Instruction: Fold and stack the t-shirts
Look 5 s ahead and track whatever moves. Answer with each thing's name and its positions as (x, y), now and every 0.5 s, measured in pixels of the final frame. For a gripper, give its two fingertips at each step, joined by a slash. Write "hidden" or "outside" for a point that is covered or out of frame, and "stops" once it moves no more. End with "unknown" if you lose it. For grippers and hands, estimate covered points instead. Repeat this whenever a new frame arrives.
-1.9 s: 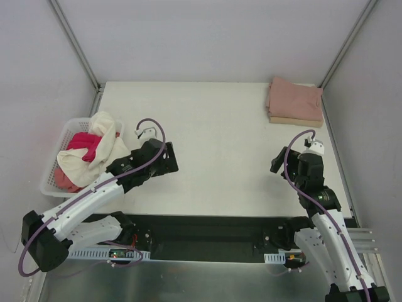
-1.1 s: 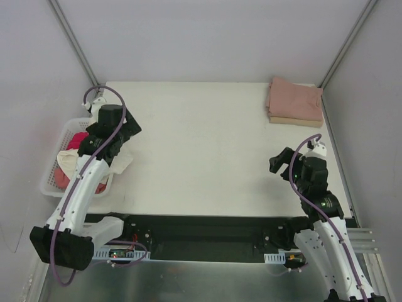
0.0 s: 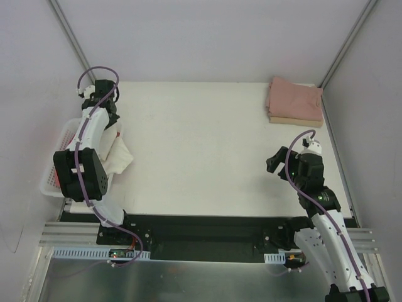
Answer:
crimson t-shirt: (87, 145) (87, 145) (87, 145) (103, 134) (133, 134) (165, 153) (168, 154) stops
cream t-shirt: (96, 153) (96, 152) (96, 152) (113, 136) (144, 119) (161, 111) (114, 109) (69, 110) (87, 131) (93, 140) (94, 141)
robot's left gripper: (106, 126)/(106, 126) (93, 114)/(107, 105) (110, 126)/(110, 126) (100, 78)/(100, 78) (155, 51)/(155, 51) (145, 62)/(145, 62) (72, 36)/(72, 36) (11, 47)/(12, 47) (31, 79)/(39, 76) (52, 69)/(75, 62) (227, 81)/(241, 105)

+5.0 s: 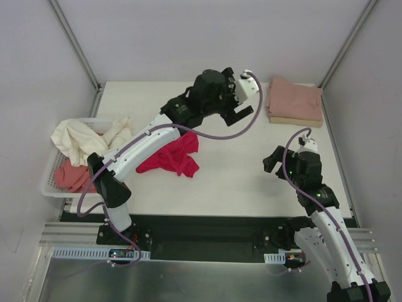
crimson t-shirt: (168, 153) (168, 153) (168, 154) (188, 154) (206, 159) (210, 167) (205, 169) (203, 148) (201, 127) (213, 144) (225, 159)
robot's left gripper: (229, 86)/(242, 110) (189, 157)/(209, 159) (176, 167)/(189, 166) (203, 150)/(203, 150) (205, 113)/(205, 113) (171, 170)/(171, 170) (170, 174)/(170, 174) (169, 173)/(169, 173) (167, 126)/(167, 126) (153, 129)/(153, 130) (156, 142)/(156, 142)
robot's right gripper: (264, 160)/(283, 166) (264, 160)/(283, 166) (262, 161)/(281, 167) (257, 161)/(276, 166) (256, 161)/(275, 165) (245, 167)/(264, 170) (218, 148)/(236, 148) (221, 154)/(221, 154) (256, 99)/(256, 99) (309, 105)/(309, 105) (316, 116)/(316, 116)

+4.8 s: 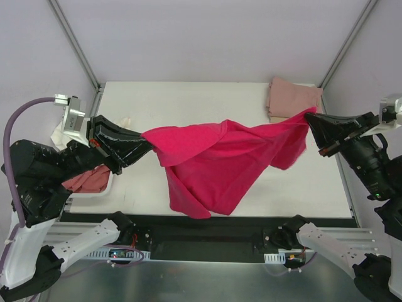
crimson t-shirt: (220, 159) (235, 161) (219, 158) (199, 148) (197, 144) (199, 145) (207, 145) (215, 146) (221, 146) stops
robot's left gripper: (160, 137)/(160, 137) (140, 147)/(140, 147) (179, 80)/(186, 80) (172, 104)/(193, 105) (176, 151)/(197, 152) (169, 165)/(189, 161) (197, 140)/(215, 136) (196, 145)/(215, 142) (158, 181)/(177, 176) (152, 184)/(163, 178) (161, 180)/(167, 176)
robot's right gripper: (307, 111)/(307, 111) (353, 132)/(353, 132) (277, 84)/(278, 84) (250, 117)/(270, 117) (230, 133)/(248, 135) (230, 148)/(248, 152) (239, 167)/(256, 174) (254, 165)/(274, 173) (267, 173)/(288, 183) (265, 183)/(285, 192) (265, 185)/(285, 194)

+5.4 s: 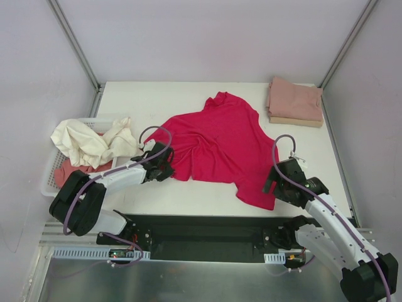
crimson t-shirt: (221, 146) (221, 146) (221, 142) (220, 136) (224, 152) (233, 179) (224, 180) (219, 173) (218, 171) (215, 169) (212, 167)
robot's left gripper: (170, 174)/(171, 174) (165, 177)/(165, 177) (162, 180)/(162, 180) (159, 143)/(159, 143) (89, 116)/(89, 116) (107, 98)/(107, 98) (155, 122)/(155, 122) (154, 118)/(154, 118) (151, 124)/(152, 123) (146, 112)/(149, 111) (151, 110)/(170, 104)
robot's right gripper: (266, 190)/(287, 199) (259, 201)/(275, 207) (266, 204)/(270, 206) (276, 155)/(276, 155) (376, 117)/(376, 117) (387, 86)/(387, 86) (276, 107)/(276, 107) (261, 108)/(261, 108) (262, 123)/(262, 123) (251, 105)/(252, 105) (247, 114)/(267, 117)

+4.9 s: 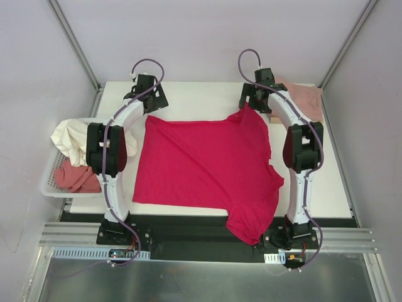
robot's left gripper: (146, 111)/(165, 104) (163, 136)/(183, 131) (158, 159)/(177, 153) (153, 158)/(171, 151) stops
robot's right gripper: (243, 107)/(261, 111) (274, 146)/(287, 151) (265, 155)/(275, 158) (275, 156)/(285, 159) (274, 152)/(291, 158) (272, 136)/(279, 138) (272, 141)/(272, 141) (232, 152)/(240, 150) (240, 152)/(255, 151) (246, 153)/(259, 152) (257, 151)/(258, 151)

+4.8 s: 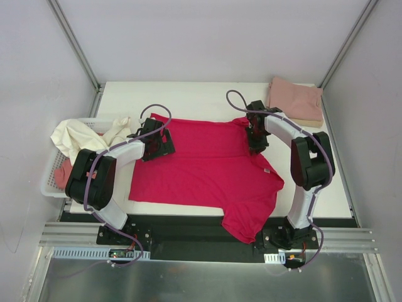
crimson t-shirt: (210, 168) (212, 167) (213, 167) (213, 167) (212, 164) (210, 153) (211, 145) stops
robot's left gripper: (153, 158)/(171, 152) (153, 158)/(171, 152) (154, 158)/(173, 152) (162, 143)/(181, 137) (165, 144)/(184, 140) (162, 132)/(180, 127) (157, 131)/(175, 125) (162, 131)/(183, 126) (134, 194)/(152, 180) (130, 189)/(139, 179) (134, 183)/(138, 178)
robot's right gripper: (252, 154)/(255, 154) (272, 146)/(272, 146) (277, 139)/(292, 139) (244, 124)/(262, 125) (232, 124)/(249, 129) (223, 101)/(236, 109) (236, 98)/(249, 106) (237, 117)/(255, 120) (253, 167)/(274, 169) stops

